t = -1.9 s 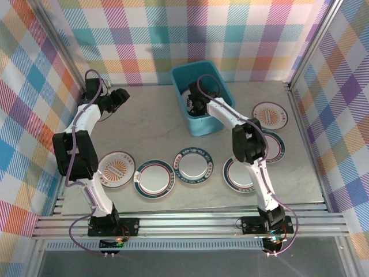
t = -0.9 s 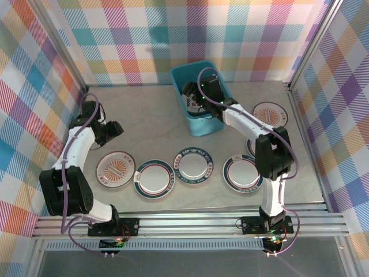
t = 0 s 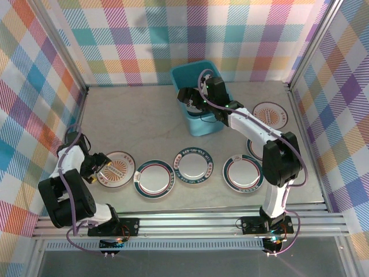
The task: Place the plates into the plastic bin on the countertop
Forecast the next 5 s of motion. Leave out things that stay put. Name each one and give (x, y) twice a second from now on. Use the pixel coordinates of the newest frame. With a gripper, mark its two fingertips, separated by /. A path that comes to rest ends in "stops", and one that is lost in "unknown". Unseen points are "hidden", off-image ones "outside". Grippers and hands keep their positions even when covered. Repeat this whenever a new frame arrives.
orange sunburst plate: (116, 169) (114, 168) (116, 168) (116, 168) (116, 168) (119, 164) (121, 161) (123, 159) (125, 155) (126, 148) (134, 117)
robot's left gripper: (96, 178)/(107, 166) (100, 179)/(110, 167) (100, 176)/(110, 164) (97, 180)/(109, 168) (100, 182)/(112, 171) (103, 178)/(114, 166) (110, 174)/(120, 163) (110, 174)/(117, 166) (113, 169)/(116, 165) (113, 158)/(114, 158) (118, 137)/(118, 136)

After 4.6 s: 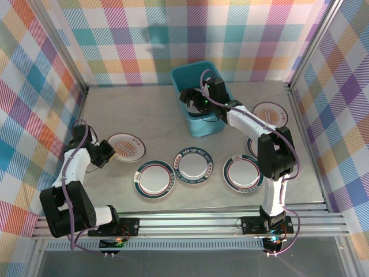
orange sunburst plate: (126, 147) (136, 110) (147, 72) (165, 64) (171, 65) (177, 71) (187, 75) (199, 77) (200, 85) (198, 93) (196, 97)
robot's left gripper: (114, 155)/(114, 154) (119, 128)/(119, 128) (131, 84)/(131, 83) (151, 74)/(151, 74) (156, 74)/(156, 74) (155, 78)/(159, 72) (150, 74)/(156, 66) (143, 82)/(149, 73) (138, 84)/(144, 74) (139, 85)/(145, 76) (138, 87)/(144, 77)
robot's right gripper: (181, 98)/(194, 105) (181, 93)/(194, 100) (186, 80)/(196, 84) (186, 70)/(193, 74) (189, 72)/(193, 74) (192, 75)/(192, 76) (207, 82)/(207, 82) (212, 87)/(213, 87) (208, 92)/(208, 92) (204, 99)/(204, 100) (202, 106)/(202, 107)

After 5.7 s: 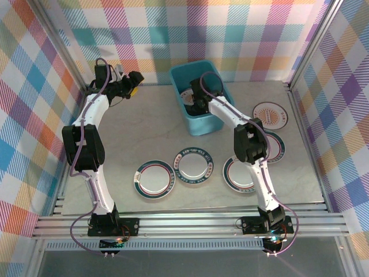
robot's left gripper: (137, 88)/(143, 79) (137, 93)/(143, 83) (134, 101)/(142, 92) (129, 125)/(139, 117) (133, 151)/(145, 146) (133, 166)/(144, 161) (139, 168)/(148, 164) (141, 170)/(151, 167) (141, 171)/(149, 169) (138, 169)/(145, 167) (132, 175)/(143, 172)
robot's right gripper: (199, 104)/(199, 105) (196, 102)/(200, 113) (195, 97)/(202, 114) (197, 95)/(206, 111) (193, 88)/(207, 100) (189, 94)/(202, 103) (190, 96)/(204, 104) stops

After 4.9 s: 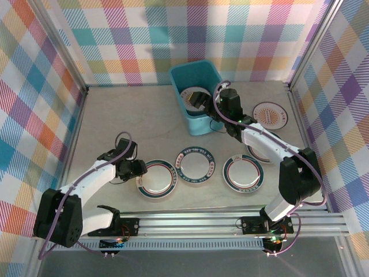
green and red rimmed plate: (157, 179) (157, 179) (158, 176) (159, 174) (153, 164) (153, 140) (161, 103) (180, 82) (189, 75) (190, 73) (193, 76)
robot's left gripper: (133, 174)/(143, 170) (137, 180)/(146, 177) (139, 180)/(144, 178) (140, 175)/(142, 175) (137, 162)/(137, 162) (136, 140)/(137, 140) (141, 101)/(141, 101) (160, 79)/(160, 79) (168, 75)/(168, 75) (168, 74)/(169, 74) (157, 70)/(166, 64)
robot's right gripper: (192, 98)/(206, 106) (192, 98)/(206, 106) (192, 97)/(206, 106) (192, 97)/(206, 106) (192, 97)/(206, 106) (197, 97)/(212, 106) (202, 86)/(216, 92) (202, 84)/(210, 87) (204, 83)/(209, 86) (206, 78)/(206, 79) (212, 79)/(212, 79)

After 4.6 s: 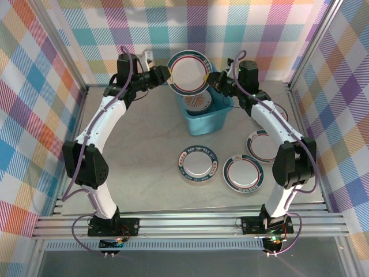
green and red rimmed plate: (190, 73) (194, 77) (198, 81) (198, 86) (196, 93) (195, 96) (195, 96) (195, 98) stops
robot's left gripper: (167, 74)/(170, 72) (154, 70)/(163, 64) (144, 75)/(153, 68) (145, 77)/(153, 71) (144, 76)/(151, 69) (145, 80)/(152, 73) (145, 78)/(152, 71) (146, 80)/(153, 73) (147, 87)/(154, 80) (145, 99)/(153, 93) (157, 127)/(166, 123)
robot's right gripper: (206, 78)/(206, 78) (213, 82)/(213, 83) (208, 88)/(209, 88) (205, 92)/(206, 93) (202, 98)/(203, 99) (202, 103)/(203, 103) (200, 102)/(200, 103) (198, 100)/(201, 111) (197, 95)/(204, 112) (199, 92)/(208, 108) (200, 76)/(213, 89)

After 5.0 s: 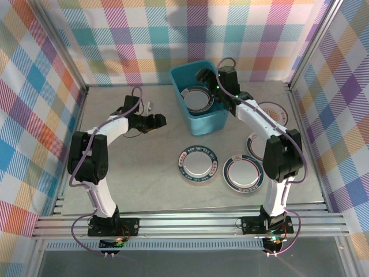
plate with green lettered rim: (198, 163) (198, 163) (198, 164) (199, 164) (199, 164) (199, 164) (201, 163) (203, 165) (189, 158) (168, 142) (153, 123)
robot's left gripper: (157, 127)/(167, 124) (177, 145)/(186, 143) (182, 154)/(191, 154) (182, 155)/(191, 156) (182, 156)/(190, 157) (183, 157)/(190, 157) (185, 157)/(188, 157) (190, 159)/(191, 159) (175, 152)/(175, 152) (151, 139)/(151, 139) (135, 127)/(135, 127)
robot's right gripper: (200, 76)/(213, 89) (210, 81)/(224, 90) (212, 88)/(225, 96) (213, 90)/(226, 98) (213, 90)/(226, 98) (213, 90)/(226, 98) (213, 91)/(226, 100) (212, 91)/(225, 100) (210, 91)/(221, 100) (207, 87)/(217, 95) (204, 84)/(214, 92)

